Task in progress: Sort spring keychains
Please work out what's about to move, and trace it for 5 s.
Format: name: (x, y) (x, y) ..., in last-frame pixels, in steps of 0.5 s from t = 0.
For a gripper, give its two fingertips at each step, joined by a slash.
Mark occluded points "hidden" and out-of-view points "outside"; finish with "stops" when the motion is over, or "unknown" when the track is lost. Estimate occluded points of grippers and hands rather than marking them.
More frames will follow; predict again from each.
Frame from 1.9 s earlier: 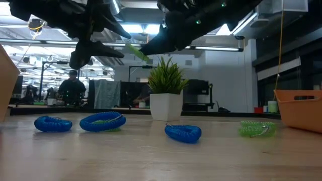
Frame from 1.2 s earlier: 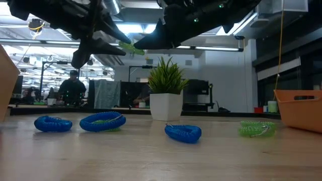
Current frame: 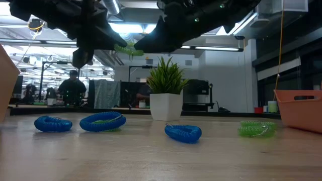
green spring keychain: (129, 49) (121, 43) (115, 17) hidden hidden hidden (2, 12) (11, 18) (5, 35) (1, 35) hidden
robot's left gripper: (126, 49)/(126, 47) (119, 44)/(119, 43) (113, 18)/(113, 17) outside outside (32, 14)/(32, 12) outside outside outside outside outside
robot's right gripper: (136, 48)/(138, 51) (137, 43)/(137, 49) (146, 52)/(143, 58) (158, 67)/(155, 73) (176, 80)/(170, 85) (189, 88)/(183, 94) (189, 88)/(182, 93) (189, 89)/(181, 93) (190, 89)/(180, 92) (191, 90)/(181, 93) (202, 98)/(192, 101)

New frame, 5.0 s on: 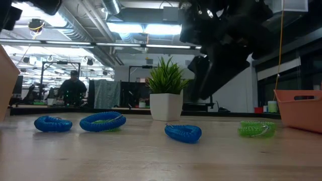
green spring keychain: (257, 131) (257, 131) (257, 131) (257, 131) (258, 131) (258, 131) (250, 129) (230, 129) (222, 119) (202, 94) (184, 77)
robot's left gripper: outside (20, 36)/(21, 27) (107, 9)/(109, 0) (117, 37)/(120, 31) (123, 49)/(126, 45) (125, 51)/(129, 46) (118, 54)/(121, 50) (83, 49)/(86, 47) (95, 59)/(98, 56) (115, 44)/(117, 38) (132, 49)/(135, 43)
robot's right gripper: (202, 98)/(192, 101) (220, 112)/(210, 114) (251, 122)/(235, 121) (260, 125)/(242, 123) (264, 138)/(245, 133) (256, 140)/(244, 136) (242, 137)/(240, 136) (222, 133)/(222, 133) (218, 127)/(218, 127) (202, 90)/(201, 90) (182, 73)/(182, 73)

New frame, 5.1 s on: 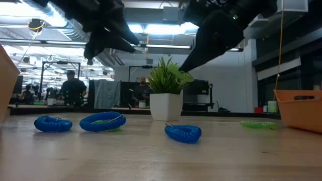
green spring keychain: (181, 74) (171, 65) (168, 62) (166, 59) (164, 58) (161, 58) (142, 41) (112, 22) (80, 10) (51, 12) (46, 25)
robot's left gripper: (136, 51)/(139, 45) (150, 51)/(153, 45) (156, 63)/(162, 52) (160, 60)/(168, 46) (162, 58)/(162, 56) (160, 59)/(161, 58) (139, 45)/(140, 43) (115, 13)/(116, 11) (80, 9)/(80, 6) (55, 11)/(55, 8) (50, 28)/(50, 25)
robot's right gripper: (181, 72)/(181, 72) (173, 64)/(173, 64) (171, 61)/(171, 61) (169, 59)/(169, 59) (165, 54)/(165, 54) (167, 56)/(167, 57) (169, 58)/(169, 60) (172, 60)/(171, 63) (183, 71)/(182, 74) (197, 82)/(195, 86) (202, 84)/(200, 88)

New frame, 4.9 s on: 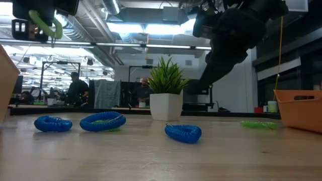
robot's left gripper: (50, 24)/(51, 21) (42, 29)/(43, 27) outside outside outside outside outside (47, 41)/(49, 27) (106, 42)/(107, 31) (113, 89)/(116, 84) (108, 92)/(112, 89)
robot's right gripper: (201, 84)/(199, 88) (202, 84)/(200, 88) (203, 85)/(201, 89) (204, 86)/(202, 89) (201, 84)/(198, 87) (199, 82)/(196, 85) (199, 82)/(196, 85) (210, 86)/(206, 90) (219, 83)/(214, 88) (218, 81)/(214, 85) (194, 69)/(190, 71)

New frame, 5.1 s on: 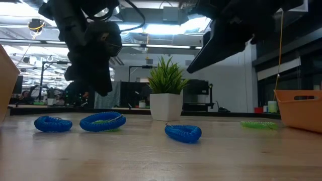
blue spring keychain: hidden hidden hidden hidden (144, 85) (149, 63) (152, 52) (152, 53) (152, 57) (167, 62) (194, 65)
robot's left gripper: (106, 96)/(110, 92) (99, 118)/(103, 117) (100, 124)/(105, 123) (102, 123)/(102, 123) (136, 87)/(136, 87) (148, 55)/(148, 55) (147, 45)/(147, 45) (148, 45)/(148, 45) (149, 48)/(149, 48) (152, 50)/(155, 48) (158, 54)/(165, 49)
robot's right gripper: (192, 70)/(189, 71) (185, 71)/(183, 74) (185, 71)/(183, 74) (187, 71)/(185, 75) (178, 61)/(177, 67) (165, 56)/(167, 62) (156, 40)/(157, 49) (155, 46)/(156, 49) (159, 53)/(159, 54) (176, 69)/(176, 69) (201, 54)/(201, 54)

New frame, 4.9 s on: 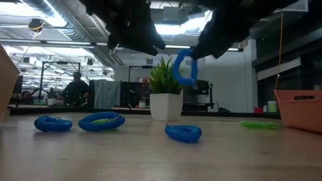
blue spring keychain: (185, 67) (231, 54) (287, 72) hidden hidden hidden hidden hidden hidden hidden hidden
robot's left gripper: (158, 54)/(164, 49) (159, 57)/(165, 53) (158, 57)/(165, 53) (158, 57)/(164, 53) (159, 58)/(165, 53) (159, 58)/(165, 53) (158, 60)/(162, 52) (111, 86)/(114, 78) (101, 110)/(103, 106) (98, 126)/(99, 126) (105, 123)/(105, 123)
robot's right gripper: (192, 57)/(192, 57) (235, 45)/(235, 45) (287, 61)/(287, 61) (305, 61)/(303, 62) (307, 64)/(304, 65) (279, 51)/(274, 52) (248, 40)/(244, 42) (238, 58)/(235, 58) (236, 72)/(233, 71) stops

